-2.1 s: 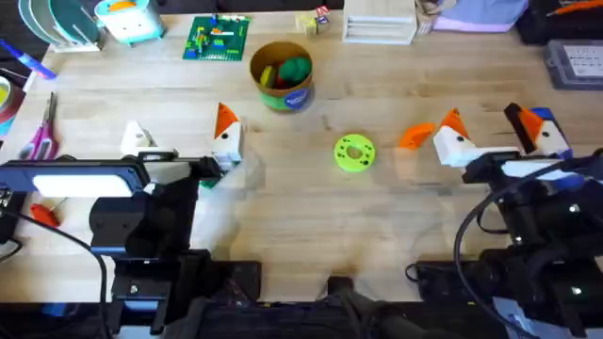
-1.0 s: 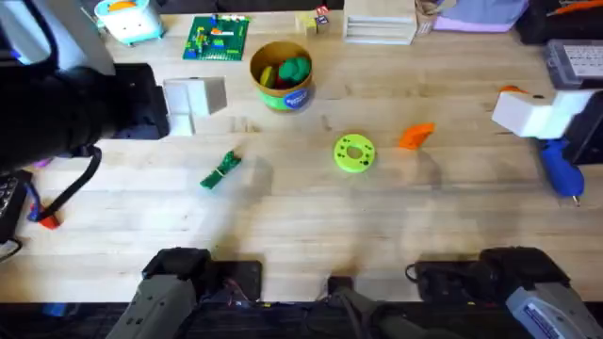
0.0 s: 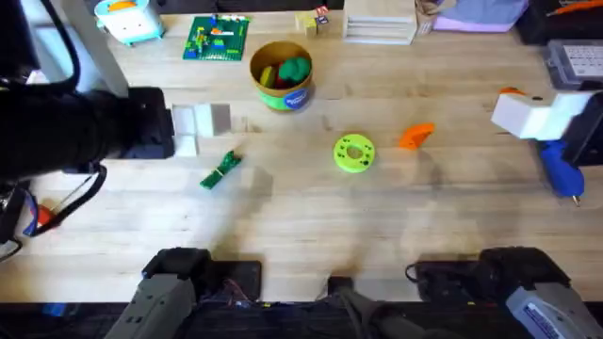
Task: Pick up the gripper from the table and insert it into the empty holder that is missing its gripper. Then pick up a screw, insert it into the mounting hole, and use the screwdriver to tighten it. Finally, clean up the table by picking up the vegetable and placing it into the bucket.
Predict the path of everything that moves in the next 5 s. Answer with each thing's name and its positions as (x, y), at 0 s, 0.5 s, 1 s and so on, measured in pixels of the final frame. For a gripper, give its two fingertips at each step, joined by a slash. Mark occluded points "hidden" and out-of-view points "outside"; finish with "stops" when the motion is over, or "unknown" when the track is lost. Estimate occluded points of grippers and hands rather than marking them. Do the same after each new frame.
left gripper: (160, 105)/(227, 113) (169, 76)/(258, 82) (205, 92)/(293, 110) (241, 119)/(318, 156) (259, 130)/(331, 178) (265, 134)/(335, 185) stops
right gripper: (503, 89)/(569, 90) (503, 89)/(569, 90) (503, 89)/(569, 90) (503, 89)/(569, 90) (503, 89)/(569, 90) (503, 89)/(569, 90) (500, 90)/(567, 90) (482, 100)/(543, 92) (446, 124)/(493, 99) (418, 142)/(447, 109) (419, 132)/(428, 121)

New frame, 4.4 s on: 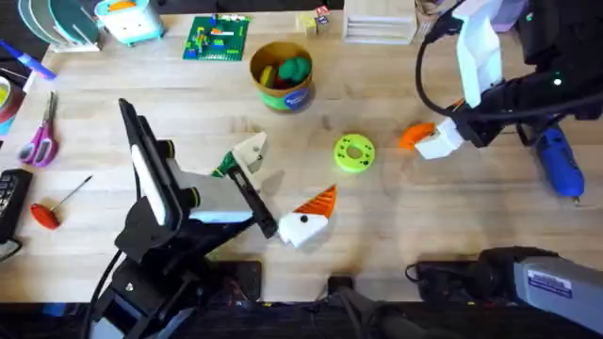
orange gripper finger: (416, 136) (416, 135) (424, 119) (403, 112) (351, 120) (318, 128) (301, 133) (287, 137) (284, 137) (281, 137) (278, 139)
left gripper: (265, 134)/(335, 185) (265, 134)/(335, 185) (265, 134)/(335, 185) (265, 134)/(335, 185) (265, 134)/(335, 185) (264, 133)/(335, 184) (263, 132)/(335, 183) (262, 132)/(334, 181) (260, 130)/(332, 178) (258, 129)/(330, 175) (257, 128)/(330, 174)
right gripper: (418, 143)/(452, 105) (417, 136)/(427, 124) (424, 119)/(431, 110) (407, 113)/(411, 106) (358, 120)/(361, 121) (326, 126)/(330, 133) (312, 129)/(317, 138) (300, 131)/(306, 142) (297, 132)/(303, 143) (294, 133)/(300, 144) (290, 133)/(296, 145)

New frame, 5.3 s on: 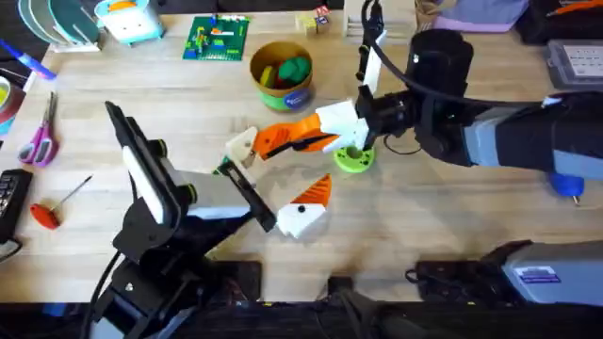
orange gripper finger: (276, 140) (273, 143) (270, 145) (268, 147) (269, 148) (271, 149) (280, 154) stops
left gripper: (256, 127)/(330, 173) (258, 128)/(331, 176) (260, 128)/(332, 178) (261, 129)/(333, 180) (263, 131)/(334, 182) (264, 132)/(335, 184) (308, 145)/(340, 195) stops
right gripper: (287, 134)/(294, 146) (283, 136)/(289, 148) (278, 138)/(285, 149) (274, 139)/(281, 151) (272, 140)/(280, 151) (271, 140)/(280, 151) (270, 135)/(286, 153) (292, 91)/(307, 109) (340, 62)/(360, 78) (357, 130)/(373, 120) (359, 160)/(370, 147)

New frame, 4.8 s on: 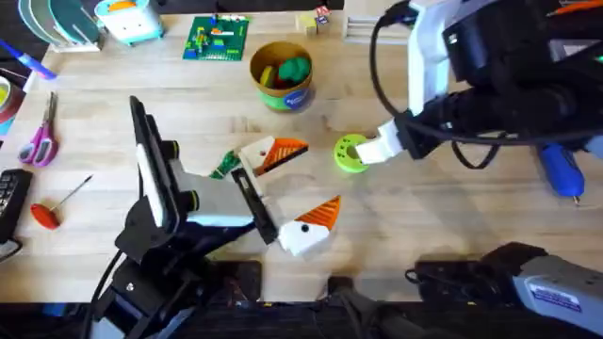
right gripper: (358, 156)/(371, 141) (361, 167)/(369, 155) (361, 165)/(368, 157) (362, 164)/(367, 158) (362, 160)/(367, 154) (369, 132)/(374, 126) (341, 105)/(345, 99) (279, 134)/(282, 128) (262, 146)/(265, 141) (261, 153)/(264, 148) (261, 156)/(264, 151)

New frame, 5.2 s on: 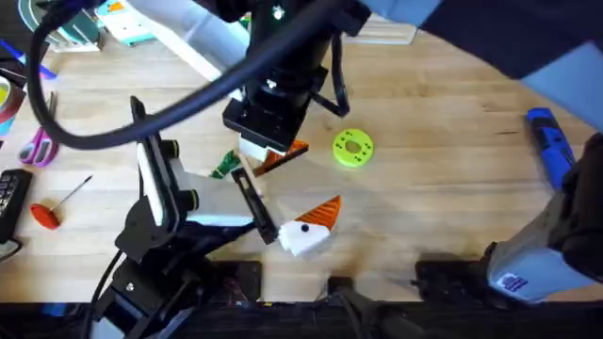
orange gripper finger: (280, 155) (280, 156) (280, 156) (280, 155) (280, 155) (280, 154) (280, 154) (281, 156) (298, 177) (305, 188) (306, 189)
small black screw: hidden hidden hidden hidden (263, 153) (263, 153) (263, 153) (264, 154) (277, 178) (284, 188) (284, 189)
left gripper: (308, 147)/(340, 195) (308, 148)/(340, 195) (308, 148)/(340, 195) (308, 148)/(340, 195) (308, 148)/(340, 195) (308, 148)/(340, 195) (308, 148)/(340, 195) (309, 149)/(339, 193) (324, 171)/(326, 174) (332, 186)/(333, 188) (333, 186)/(333, 189)
right gripper: (261, 156)/(265, 151) (261, 158)/(265, 152) (259, 161)/(266, 148) (242, 179)/(273, 129) (270, 117)/(308, 59) (346, 124)/(389, 66) (364, 181)/(393, 128) (368, 229)/(377, 164) (372, 224)/(380, 160) (408, 143)/(453, 110) (518, 118)/(549, 103)

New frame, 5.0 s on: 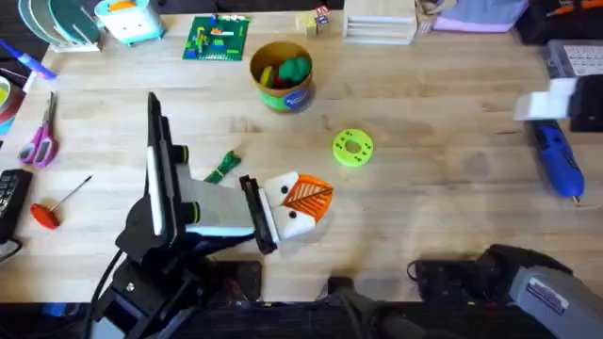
blue electric screwdriver: (556, 154) (556, 154) (556, 154) (556, 154) (556, 154) (553, 154) (553, 154) (553, 154) (583, 140) (600, 115) (597, 90)
right gripper: (517, 118)/(548, 102) (522, 129)/(556, 116) (528, 139)/(563, 130) (513, 133)/(561, 126) (514, 134)/(562, 128) (520, 133)/(561, 128) (523, 132)/(559, 128) (526, 132)/(558, 128) outside outside outside

